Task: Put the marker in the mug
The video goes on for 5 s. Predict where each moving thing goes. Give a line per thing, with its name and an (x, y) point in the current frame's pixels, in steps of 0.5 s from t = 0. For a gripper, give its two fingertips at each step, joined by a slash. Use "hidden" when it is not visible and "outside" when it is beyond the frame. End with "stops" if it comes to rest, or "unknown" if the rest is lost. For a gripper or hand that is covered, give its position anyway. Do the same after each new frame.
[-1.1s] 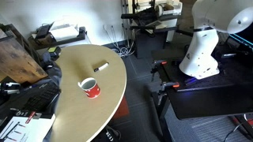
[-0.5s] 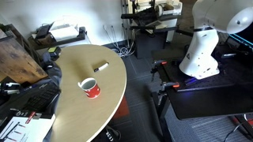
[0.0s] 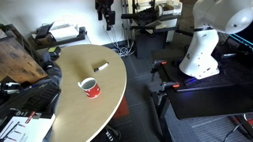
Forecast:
white marker with black cap: (101, 67) (101, 67) (101, 67) (101, 67) (101, 67) (101, 67) (101, 67) (101, 67) (101, 67) (100, 67) (96, 68)
gripper: (100, 20)/(108, 29) (95, 44)/(103, 50) (96, 52)/(102, 58) (95, 52)/(102, 58) (97, 58)/(103, 64) (99, 63)/(105, 69) (96, 63)/(101, 68) (93, 64)/(98, 68) (96, 66)/(100, 70) (97, 69)/(98, 70) (91, 68)/(92, 69)

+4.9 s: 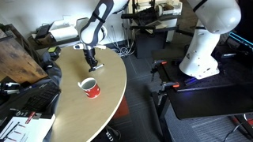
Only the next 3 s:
white marker with black cap: (96, 68) (94, 68) (92, 68) (88, 73) (83, 78) (87, 83) (90, 86)
gripper: (93, 70)/(94, 70) (87, 67)/(89, 68) (87, 70)/(90, 70) (89, 72)/(93, 72) (80, 78)/(84, 78) (79, 79)/(85, 79) (71, 74)/(84, 75)

